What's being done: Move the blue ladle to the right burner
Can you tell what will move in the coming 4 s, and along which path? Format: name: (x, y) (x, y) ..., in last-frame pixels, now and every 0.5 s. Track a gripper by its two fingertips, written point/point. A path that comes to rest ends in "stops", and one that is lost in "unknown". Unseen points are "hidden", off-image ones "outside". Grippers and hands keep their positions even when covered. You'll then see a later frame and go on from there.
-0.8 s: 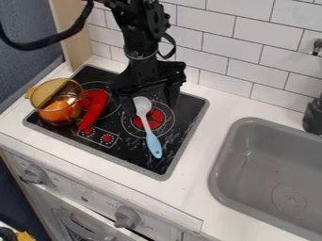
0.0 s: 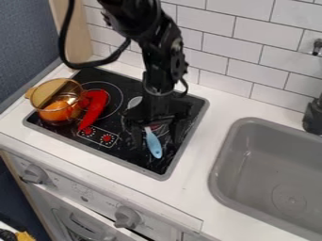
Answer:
white ladle with blue handle: (145, 128) (144, 126) (143, 124) (137, 106) (123, 80) (104, 68) (92, 69) (92, 76) (93, 80)
black robot gripper: (138, 146)/(176, 142) (142, 146)/(170, 143) (145, 146)/(163, 143) (143, 126)/(157, 122) (136, 98)/(148, 91) (121, 82)/(131, 74) (109, 83)/(118, 75) (108, 88)/(117, 81) (108, 92)/(117, 84)

